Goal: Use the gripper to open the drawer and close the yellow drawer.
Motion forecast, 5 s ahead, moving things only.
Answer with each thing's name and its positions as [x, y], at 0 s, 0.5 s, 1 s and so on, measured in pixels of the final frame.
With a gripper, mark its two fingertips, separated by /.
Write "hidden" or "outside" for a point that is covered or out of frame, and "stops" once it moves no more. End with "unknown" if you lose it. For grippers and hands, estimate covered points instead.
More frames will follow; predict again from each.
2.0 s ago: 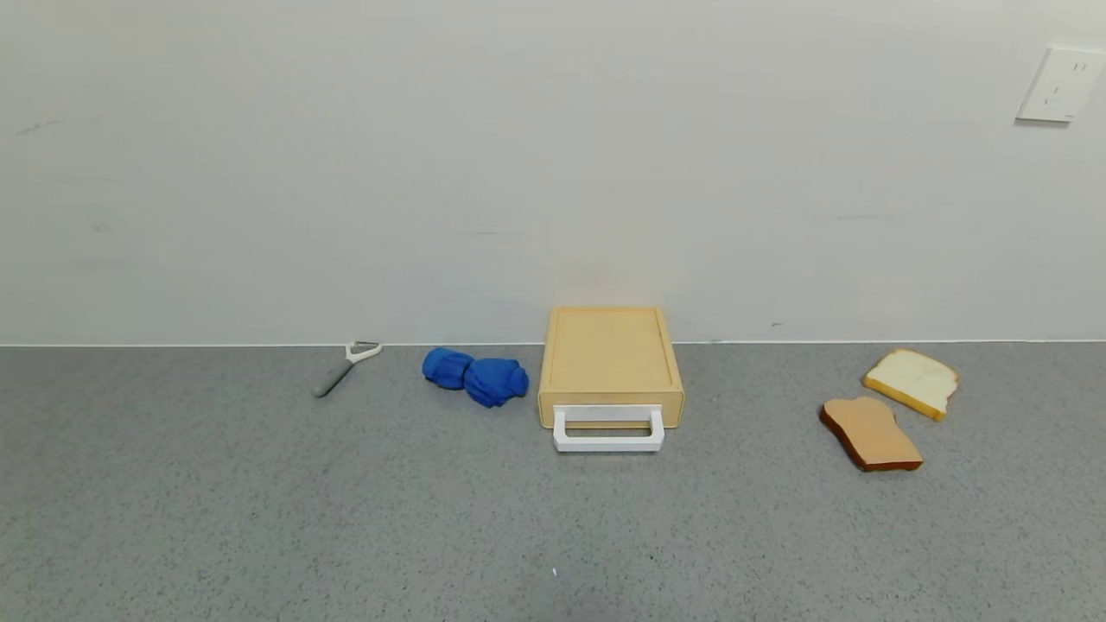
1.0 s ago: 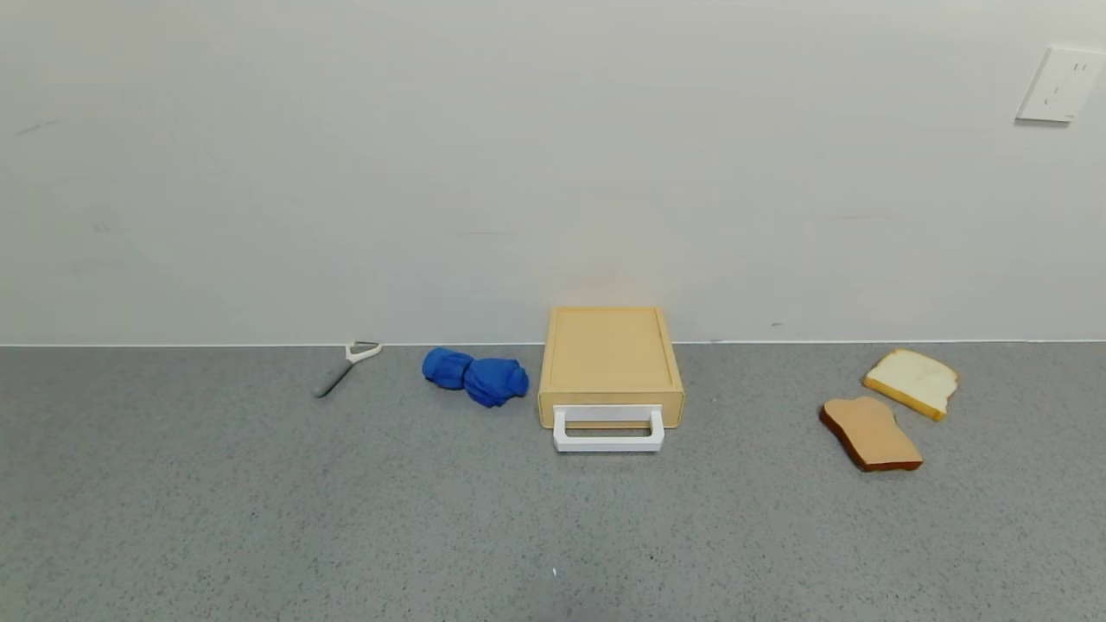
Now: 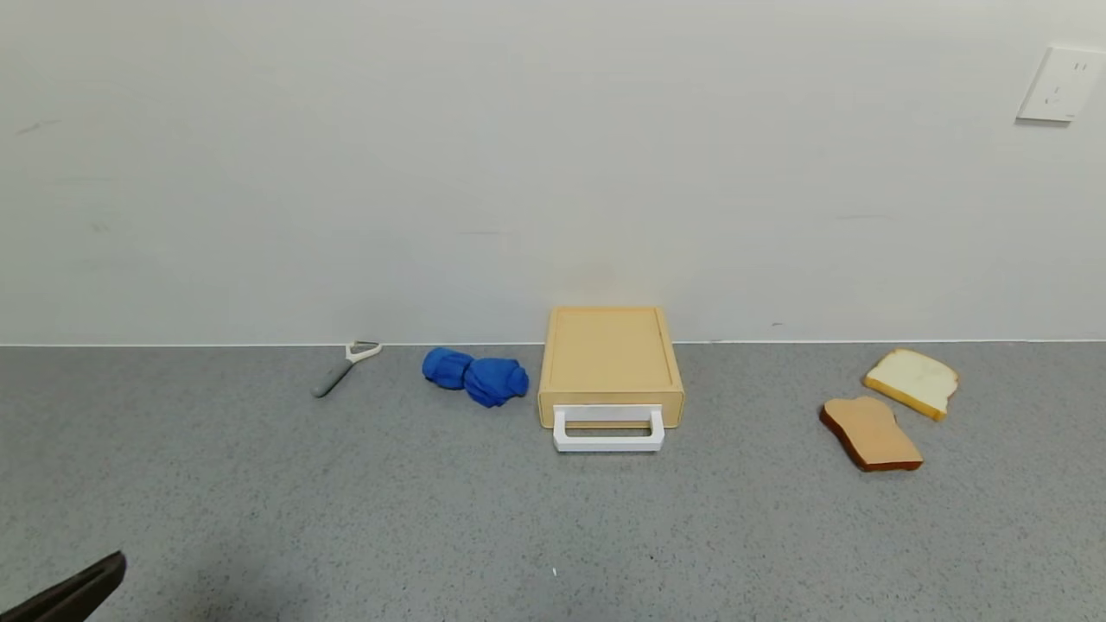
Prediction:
robot's left gripper: outside/[122, 582] [209, 406]/[289, 473] [397, 378]/[459, 434] [523, 386]/[580, 437] [578, 415]/[631, 465] [602, 428]/[652, 479] [608, 433]/[655, 486] [602, 433]/[648, 486] [584, 429]/[629, 481] [581, 433]/[626, 485] [579, 441]/[624, 493]

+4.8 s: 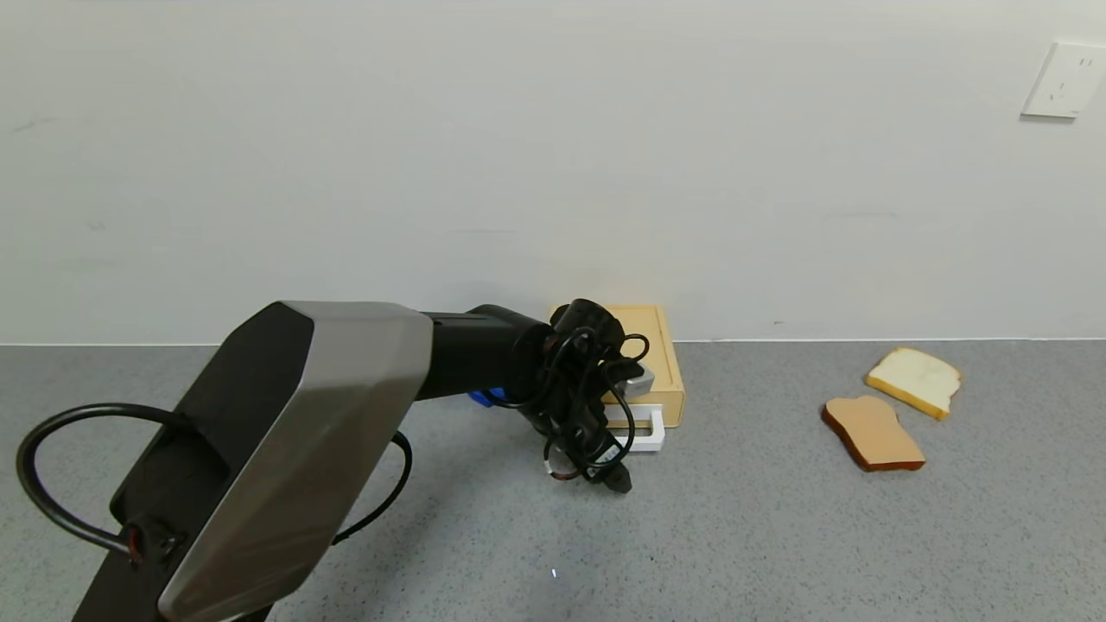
yellow drawer with white handle: [610, 378] [610, 381] [611, 392] [612, 404] [613, 417] [614, 435] [615, 456] [617, 471] [617, 482] stops
robot's left gripper: [581, 437]/[626, 489] [578, 449]/[623, 502] [575, 472]/[623, 526] [576, 487]/[626, 544] [574, 512]/[625, 575] [575, 538]/[628, 610] [570, 560]/outside [574, 579]/outside [571, 586]/outside [577, 562]/outside [546, 526]/[621, 616]

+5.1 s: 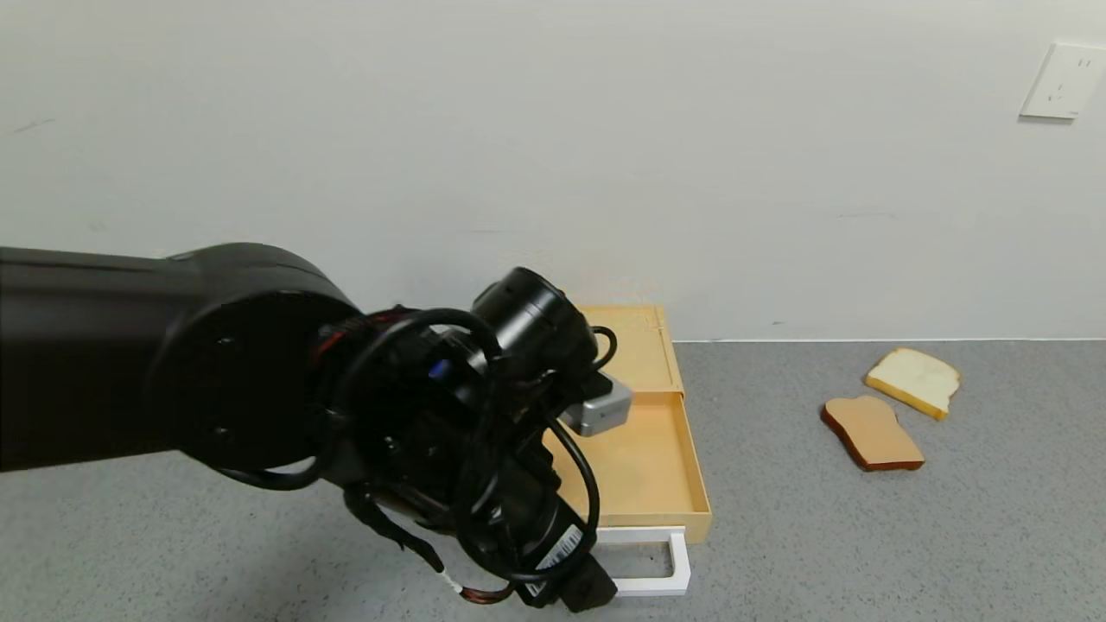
robot's left gripper: [532, 510]/[609, 597] [477, 432]/[564, 482] [462, 402]/[552, 425] [442, 409]/[534, 427] [441, 418]/[533, 435] [445, 430]/[538, 446] [471, 456]/[572, 463] [515, 489]/[617, 498] [548, 524]/[650, 536] [568, 556]/[670, 577] [569, 573]/[671, 607]

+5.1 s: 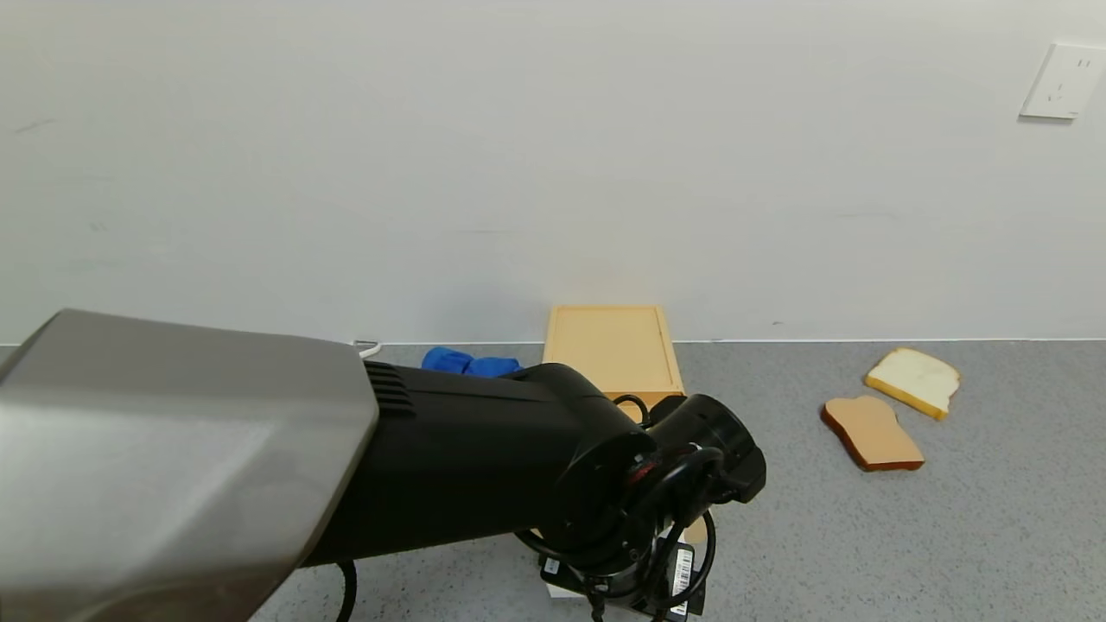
robot's left gripper: [572, 571]/[674, 604] [577, 577]/[676, 611] [573, 569]/[670, 598] [581, 573]/[677, 601] [581, 573]/[675, 615] [578, 565]/[669, 611] [578, 568]/[667, 614] [577, 572]/[664, 618] [576, 572]/[663, 617] [578, 557]/[663, 601] [575, 539]/[657, 580]

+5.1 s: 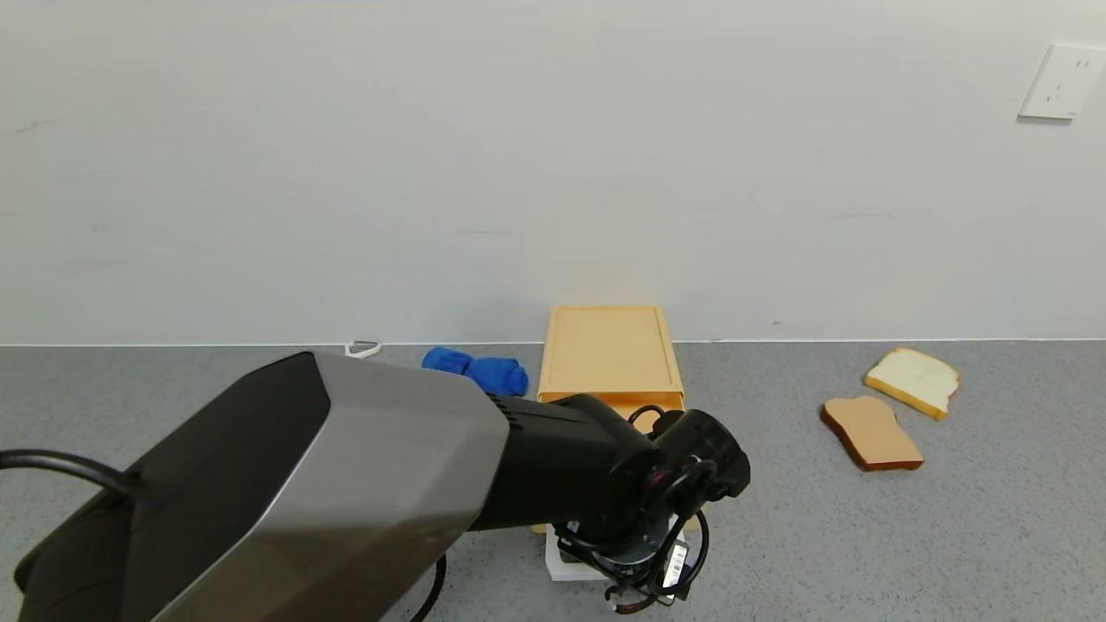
yellow drawer with white handle: [617, 470] [615, 452] [612, 430] [612, 409] [612, 396] [610, 385] stops
robot's left gripper: [575, 536]/[656, 577] [573, 516]/[651, 556] [572, 490]/[646, 528] [574, 466]/[645, 501] [578, 446]/[645, 480] [578, 432]/[643, 464] [576, 427]/[640, 458] [576, 424]/[640, 456] [575, 405]/[641, 439] [560, 384]/[632, 420] [515, 365]/[594, 397]

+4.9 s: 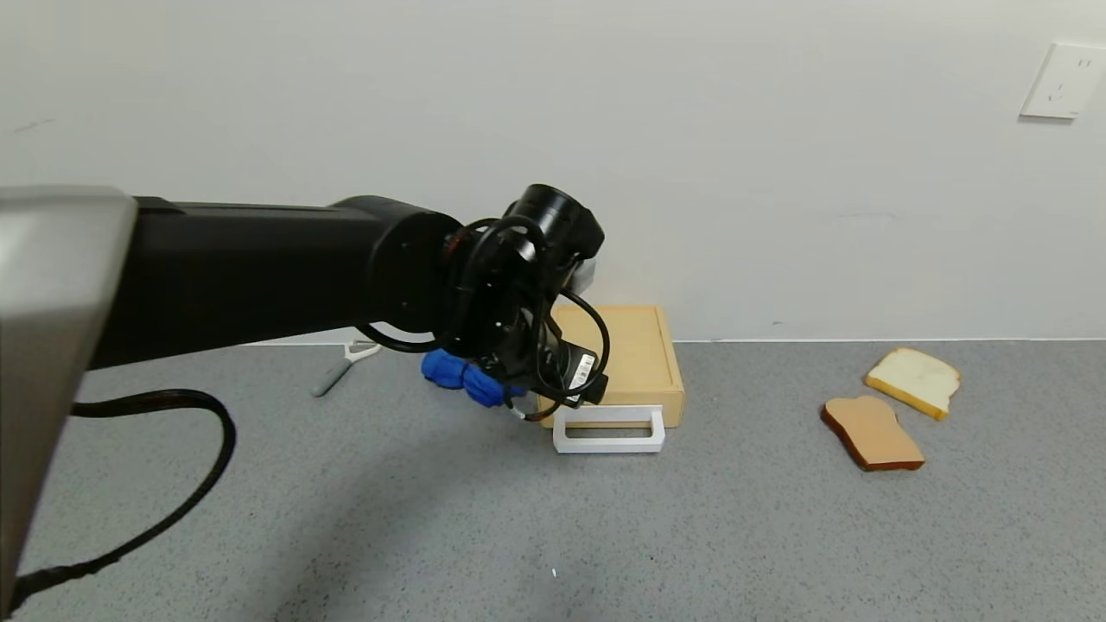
robot's left gripper: [523, 366]/[600, 399] [449, 353]/[535, 379] [305, 367]/[406, 391] [99, 427]/[217, 450] outside outside outside outside outside outside outside

